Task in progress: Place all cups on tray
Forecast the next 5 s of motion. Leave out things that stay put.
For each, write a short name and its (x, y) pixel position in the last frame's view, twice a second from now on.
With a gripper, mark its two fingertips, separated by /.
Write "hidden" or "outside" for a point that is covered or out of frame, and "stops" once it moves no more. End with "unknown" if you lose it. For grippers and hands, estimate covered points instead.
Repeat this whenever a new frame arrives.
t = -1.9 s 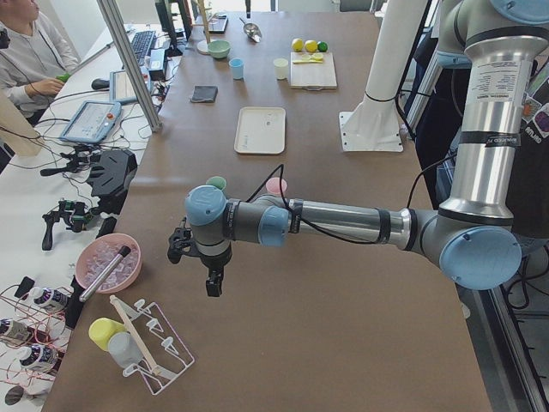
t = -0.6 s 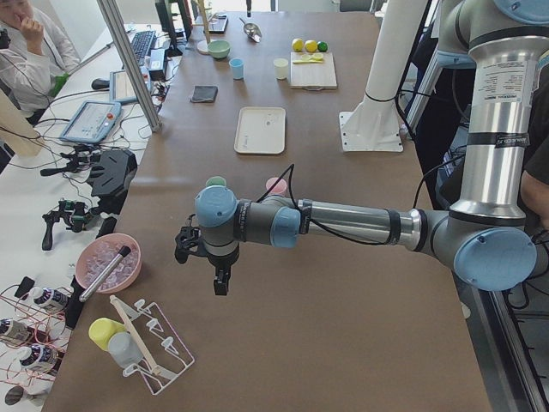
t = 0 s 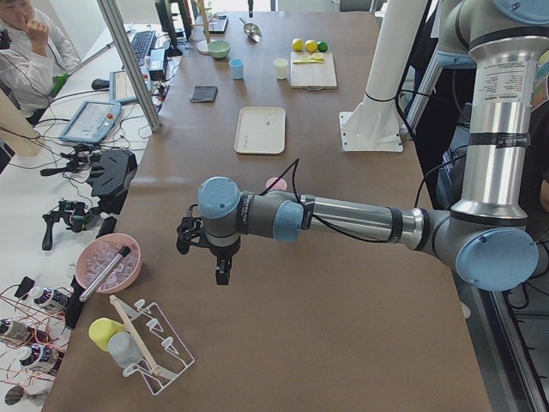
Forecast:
pink cup: (276, 191) hidden hidden hidden (276, 191) (276, 191) (276, 191) (276, 191) (276, 191) (274, 182) (271, 168)
pale yellow cup: (280, 69) (280, 69) (280, 69) (280, 69) (280, 69) (280, 69) (280, 69) (276, 77) (270, 87) (271, 96) (273, 101)
robot's left gripper: (225, 279)/(229, 249) (225, 273)/(230, 243) (226, 250)/(231, 222) (236, 225)/(239, 199) (240, 216)/(243, 192) (241, 213)/(243, 189) (247, 211)/(249, 187) (264, 205)/(266, 186) (272, 202)/(275, 186) (272, 197)/(273, 191) (266, 167)/(266, 166)
robot's right gripper: (252, 19)/(251, 14) (253, 19)/(252, 14) (257, 27)/(257, 22) (265, 46)/(265, 40) (274, 62)/(273, 55) (278, 64)/(277, 58) (280, 65)/(280, 64) (274, 69)/(274, 69) (268, 81)/(268, 81) (269, 93)/(269, 92) (273, 98)/(273, 98)

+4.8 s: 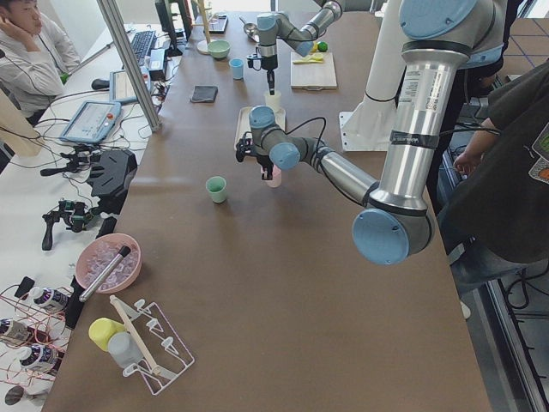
pink cup: (272, 175) (269, 152) (266, 134) (267, 136) (267, 138) hidden hidden hidden hidden (268, 138) (268, 138)
green cup: (216, 189) (216, 189) (216, 189) (216, 189) (216, 189) (216, 189) (216, 189) (216, 189) (216, 189) (218, 183) (225, 169)
blue cup: (237, 69) (237, 69) (237, 69) (237, 69) (237, 69) (237, 69) (238, 69) (242, 81) (248, 95) (253, 105) hidden
robot's left gripper: (269, 179)/(269, 178) (263, 147)/(263, 147) (264, 138)/(264, 137) (262, 141)/(262, 132) (235, 150)/(237, 134) (226, 156)/(229, 139) (215, 174)/(221, 157) (204, 203)/(211, 185) (215, 204)/(220, 188) (219, 197)/(220, 192) (220, 161)/(221, 160)
robot's right gripper: (272, 97)/(272, 96) (273, 99)/(273, 99) (262, 89)/(262, 84) (243, 66)/(244, 59) (237, 63)/(238, 55) (240, 67)/(241, 59) (239, 66)/(240, 65) (237, 76)/(237, 75) (248, 93)/(248, 93) (256, 103)/(256, 103) (255, 105)/(255, 102)

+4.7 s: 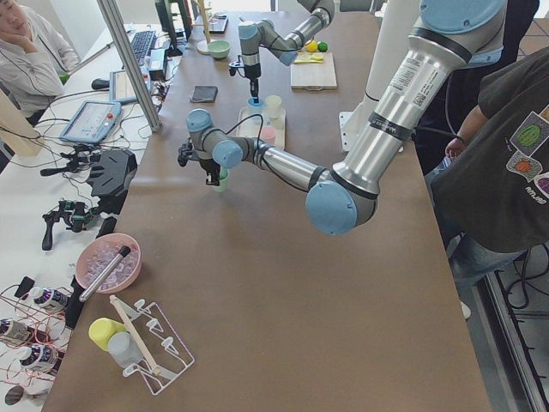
green cup: (219, 179) (230, 162) (240, 146) (250, 131) stops
robot's left gripper: (218, 184)/(218, 184) (229, 149)/(229, 148) (246, 135)/(246, 135) (250, 136)/(250, 135) (248, 136)/(248, 129) (226, 148)/(230, 132) (193, 199)/(204, 180) (180, 254)/(196, 231) (199, 280)/(212, 252) (204, 282)/(216, 254) (206, 280)/(215, 251)
robot's right gripper: (256, 105)/(257, 104) (251, 102)/(252, 96) (242, 88)/(244, 80) (241, 83)/(243, 76) (240, 81)/(242, 73) (235, 64)/(236, 57) (235, 41)/(234, 33) (241, 30)/(239, 22) (246, 24)/(244, 17) stops

